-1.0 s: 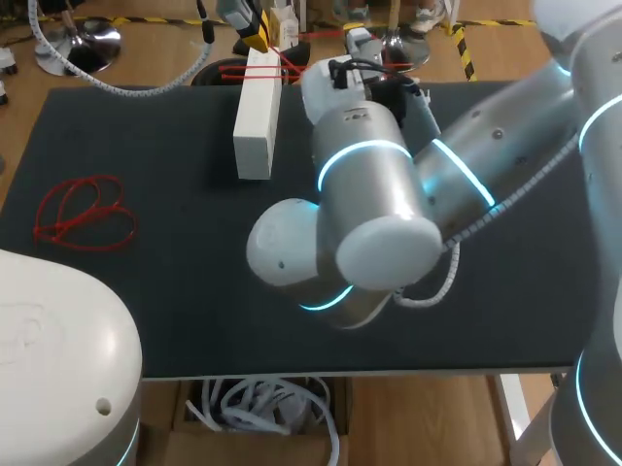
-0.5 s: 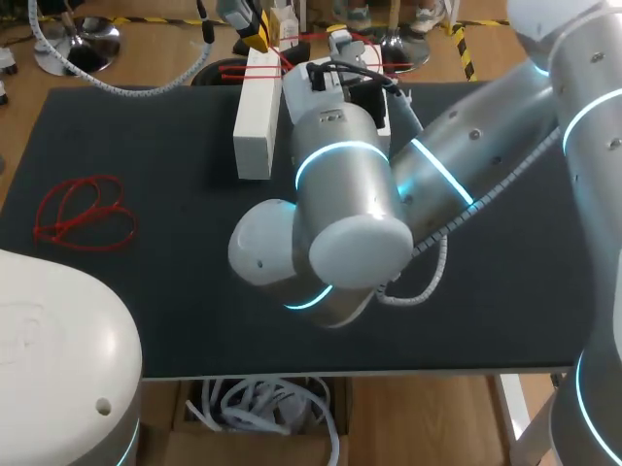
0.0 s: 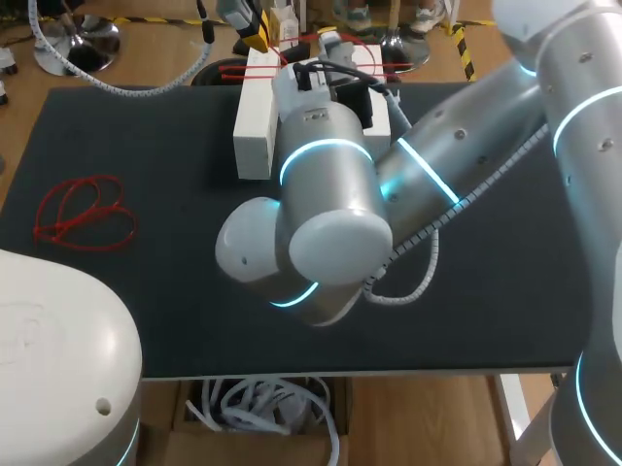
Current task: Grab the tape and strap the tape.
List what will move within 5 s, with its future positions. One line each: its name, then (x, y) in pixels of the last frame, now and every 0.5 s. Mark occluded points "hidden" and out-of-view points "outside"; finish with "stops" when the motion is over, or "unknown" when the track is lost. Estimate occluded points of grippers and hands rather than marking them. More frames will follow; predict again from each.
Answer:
red zip tie loop: (323, 60) (320, 61) (318, 62) (316, 63) (314, 64) (312, 66) (311, 66) (310, 67) (314, 61) stops
robot's right gripper: (330, 38) (324, 40) (317, 41) (307, 40) (297, 41) (291, 43) (284, 43) (282, 42) (291, 41) (349, 4) outside

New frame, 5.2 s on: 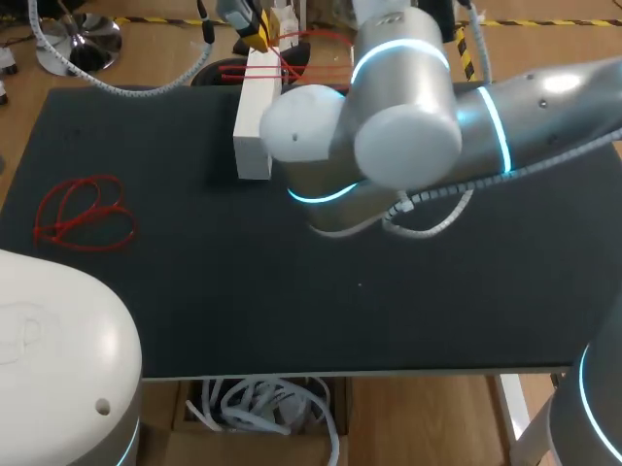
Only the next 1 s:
red zip tie loop: (317, 58) (229, 128) (117, 167)
robot's left gripper: (264, 40) (178, 108) (71, 141)

